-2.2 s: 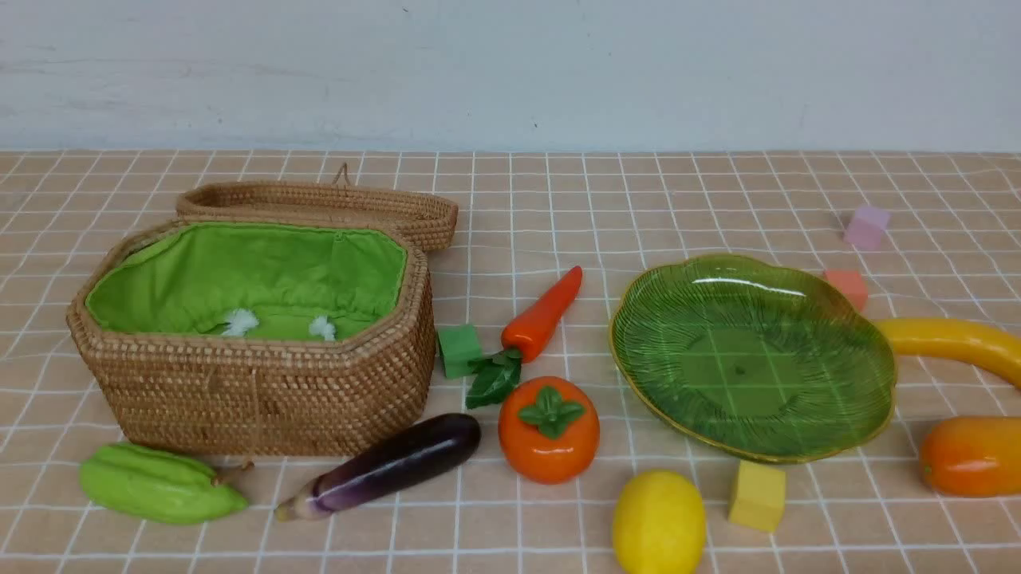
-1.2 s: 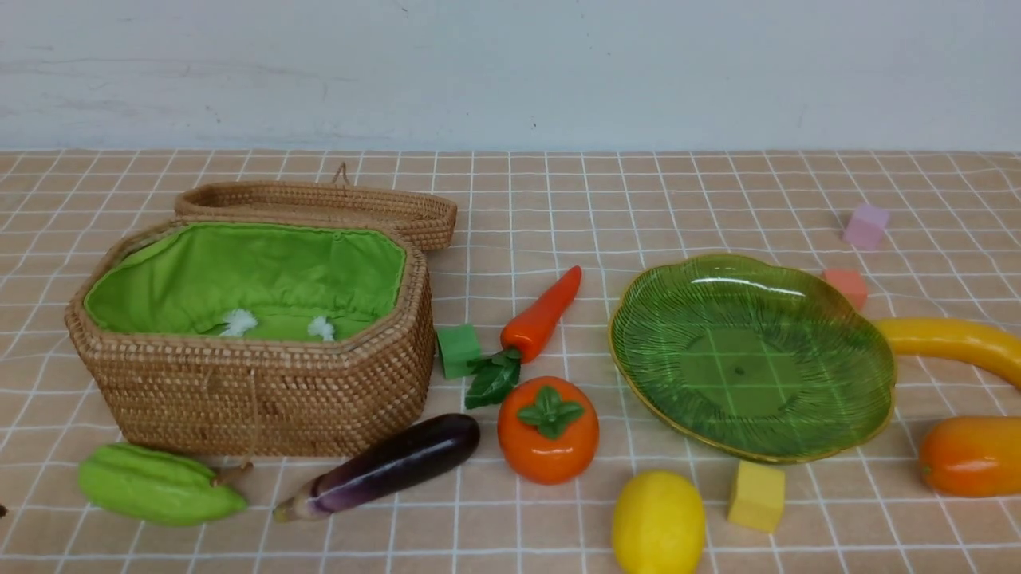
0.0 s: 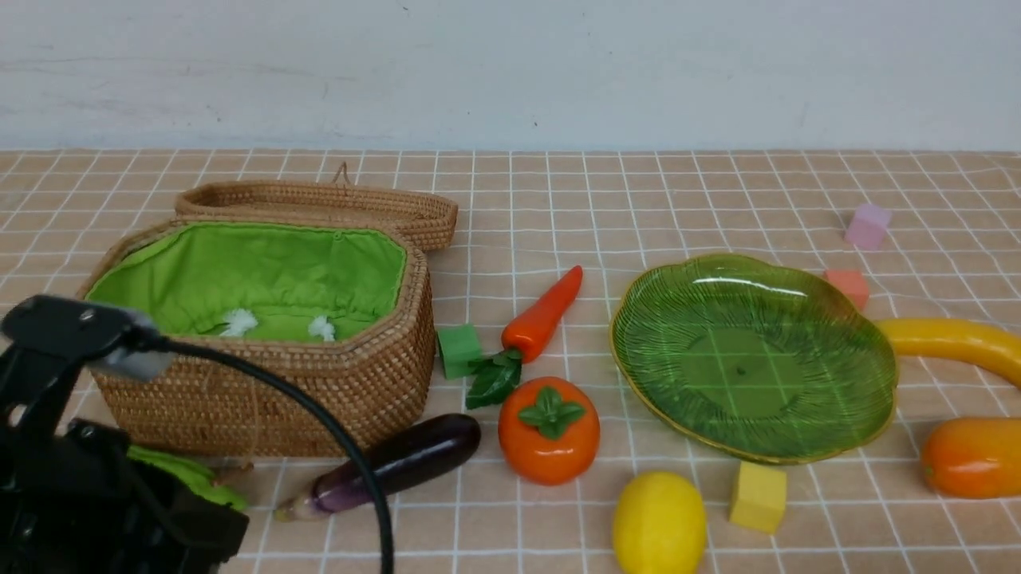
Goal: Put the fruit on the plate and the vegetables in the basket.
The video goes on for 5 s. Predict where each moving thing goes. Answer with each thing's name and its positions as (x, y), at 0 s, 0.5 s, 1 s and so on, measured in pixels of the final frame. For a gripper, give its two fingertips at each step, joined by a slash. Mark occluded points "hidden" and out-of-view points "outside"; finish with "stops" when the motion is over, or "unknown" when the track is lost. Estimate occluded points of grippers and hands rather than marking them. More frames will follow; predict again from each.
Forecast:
green chayote: (159, 485) (159, 485) (159, 485) (154, 495) (154, 450) (175, 299) (222, 267) hidden hidden hidden hidden
robot's left gripper: (233, 536)/(233, 536) (297, 542)/(298, 547) (161, 496)/(169, 546) (178, 464)/(169, 545) (160, 515)/outside (102, 278)/(123, 347) (217, 206)/(247, 273) (312, 239)/(350, 270) (332, 497)/(357, 529) (307, 471)/(355, 522) (330, 486)/(367, 541)

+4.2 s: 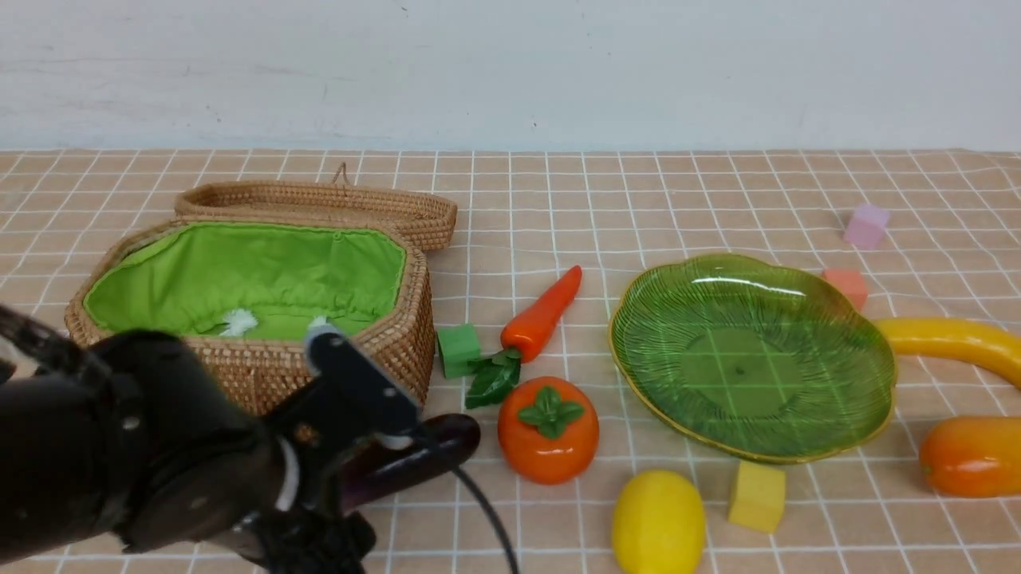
purple eggplant: (386, 466) (396, 459) (405, 453) (415, 446) (355, 407) (295, 367) (235, 327) (235, 327) (235, 327) (235, 327) hidden
carrot with green leaves: (528, 335) (528, 335) (528, 335) (528, 335) (528, 335) (528, 335) (528, 335) (522, 310) (515, 286) (480, 198) hidden
robot's left gripper: (297, 504)/(344, 557) (312, 478)/(355, 531) (336, 492)/(366, 535) (313, 474)/(328, 507) (159, 220)/(173, 254) (132, 227)/(179, 308) (455, 250)/(477, 261) (526, 301)/(570, 329) (523, 322)/(555, 345) (390, 150)/(422, 190) (206, 212)/(224, 266)

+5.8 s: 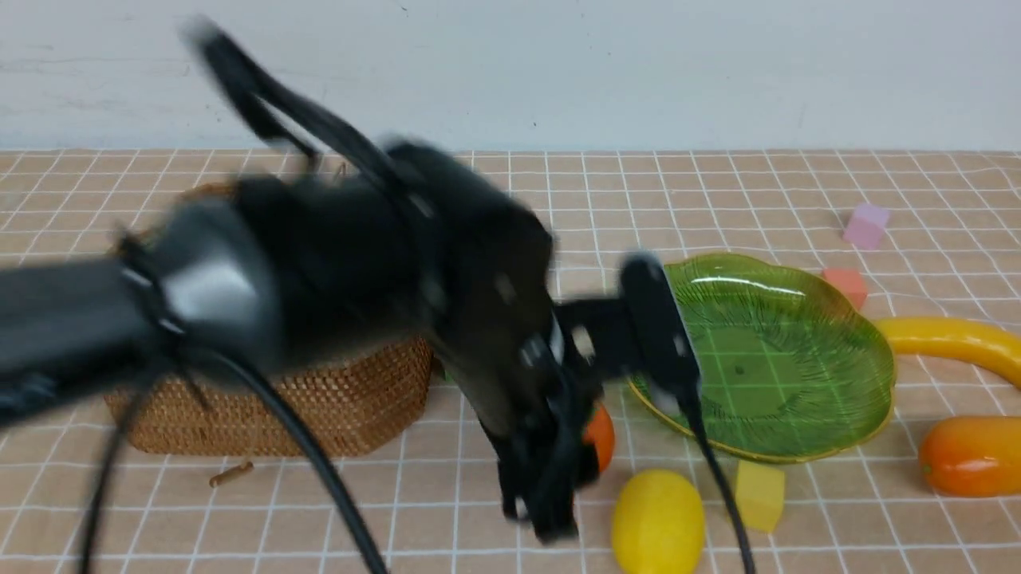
orange persimmon: (563, 434) hidden hidden hidden (739, 383) (771, 408) stops
yellow lemon: (659, 525) (659, 525) (659, 525) (659, 525) (659, 525) (659, 525) (659, 525) (659, 528) (675, 468) (715, 309) (716, 320)
robot's left gripper: (552, 424)/(564, 486) (576, 428)/(581, 508) (573, 396)/(578, 457) (603, 293)/(638, 350) (743, 347)/(791, 399) (651, 218)/(673, 232) (342, 293)/(342, 293) (228, 425)/(228, 425) (228, 434)/(228, 434) stops
robot's right gripper: outside outside outside outside outside outside (745, 547)/(779, 545) (611, 534)/(706, 532) (592, 515)/(674, 504) (670, 333)/(740, 325) (747, 288)/(810, 264)

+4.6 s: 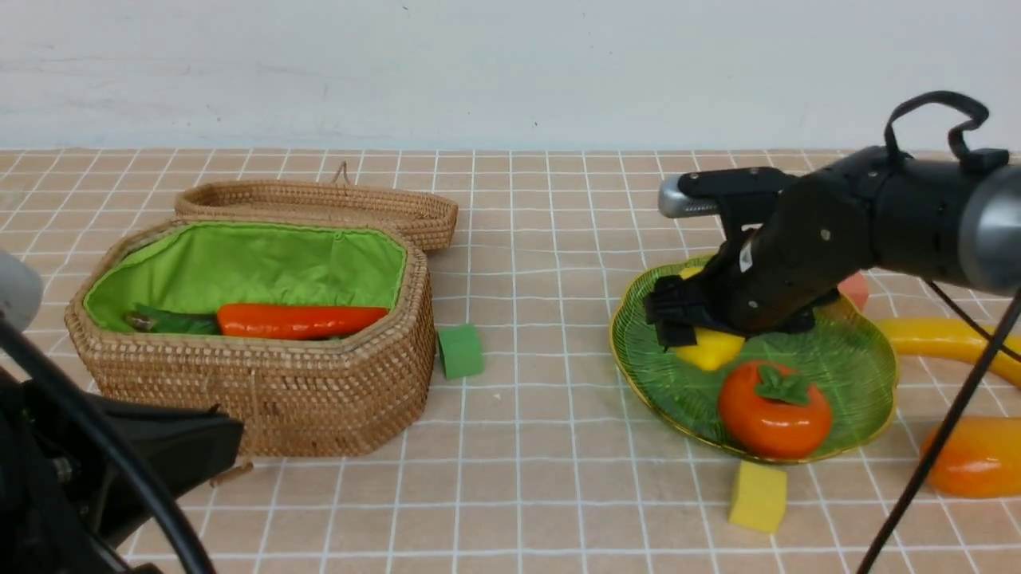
orange mango: (988, 456) (988, 456) (988, 456) (982, 448) (975, 412) (924, 357) (833, 328) (806, 331) (790, 333) stops
yellow banana: (962, 344) (962, 344) (962, 344) (962, 344) (962, 344) (962, 344) (962, 344) (962, 344) (962, 334) (917, 301) (842, 292)
salmon-orange cube: (844, 292) (844, 292) (844, 292) (844, 292) (844, 292) (844, 292) hidden hidden (838, 276) (828, 254) hidden
robot's left gripper: (227, 439)/(227, 439) (227, 441)/(227, 441) (226, 492)/(226, 492) (237, 534)/(237, 534) (242, 522)/(243, 522) (248, 524)/(248, 524) (248, 522)/(249, 524) (246, 526)/(248, 528) (241, 539)/(243, 541) (243, 533)/(245, 535) (244, 531)/(246, 534)
robot's right gripper: (662, 334)/(737, 323) (810, 279)/(857, 254) (1006, 432)/outside (997, 487)/(1010, 411) (968, 479)/(978, 417) (851, 363)/(915, 336) (797, 321)/(870, 304) outside (980, 381)/outside (1018, 295)/outside (842, 349)/(880, 354)

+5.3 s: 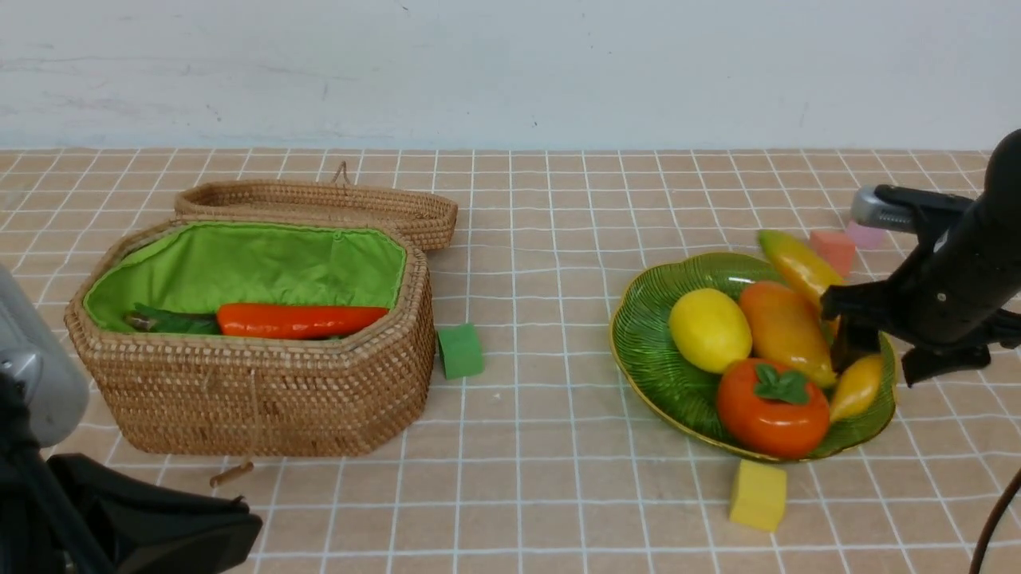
yellow lemon: (710, 330) (694, 332) (681, 333) stops
yellow banana: (833, 314) (822, 328) (814, 340) stops
robot's left gripper: (243, 531)/(246, 534) (234, 469)/(238, 474) (127, 543)/(130, 548) outside outside outside outside (75, 514)/(75, 514) outside stops
robot's right gripper: (831, 363)/(898, 371) (904, 339)/(963, 345) outside outside outside outside stops

